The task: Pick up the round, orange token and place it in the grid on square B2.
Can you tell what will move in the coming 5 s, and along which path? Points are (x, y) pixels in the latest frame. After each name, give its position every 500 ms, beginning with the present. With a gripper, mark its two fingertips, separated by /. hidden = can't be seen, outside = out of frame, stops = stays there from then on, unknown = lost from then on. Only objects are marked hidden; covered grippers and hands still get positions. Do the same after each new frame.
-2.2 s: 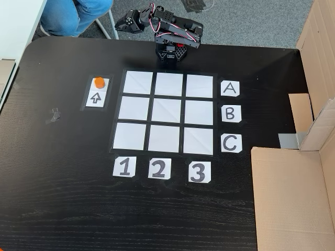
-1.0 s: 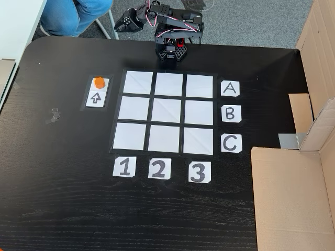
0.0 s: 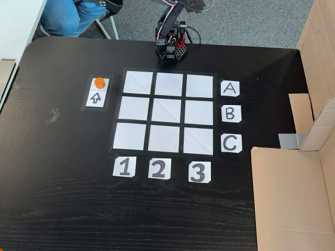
round orange token: (99, 83) (99, 83) (99, 83) (99, 83) (99, 83) (99, 83) (99, 83) (99, 82) (98, 82) (94, 66) (120, 63)
gripper: (100, 19)/(78, 9) (91, 24)/(64, 22) (93, 39)/(70, 47) (97, 52)/(78, 66) (100, 63)/(84, 80) (103, 71)/(88, 89) (103, 75)/(88, 93) (103, 78)/(89, 95) (102, 81)/(98, 85) (93, 64)/(89, 67) (119, 62)/(117, 65)

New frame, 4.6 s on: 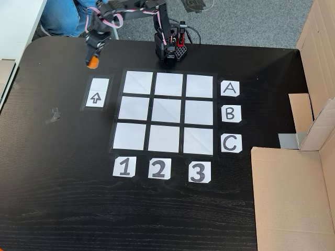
round orange token: (93, 62) (127, 64) (155, 78) (160, 89) (164, 98) (166, 105) stops
gripper: (95, 62)/(91, 65) (127, 65)/(125, 67) (156, 78)/(155, 81) (162, 89)/(161, 93) (164, 97)/(163, 101) (167, 102)/(166, 107) (167, 103)/(166, 108) (166, 100)/(161, 121) (151, 83)/(141, 98) (102, 33)/(88, 20) (111, 18)/(111, 17)

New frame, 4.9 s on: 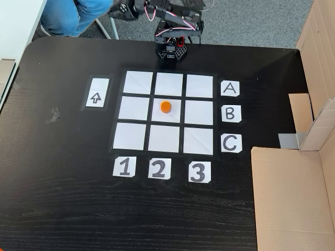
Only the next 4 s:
gripper: (107, 14)/(106, 14) (116, 25)/(116, 25) stops

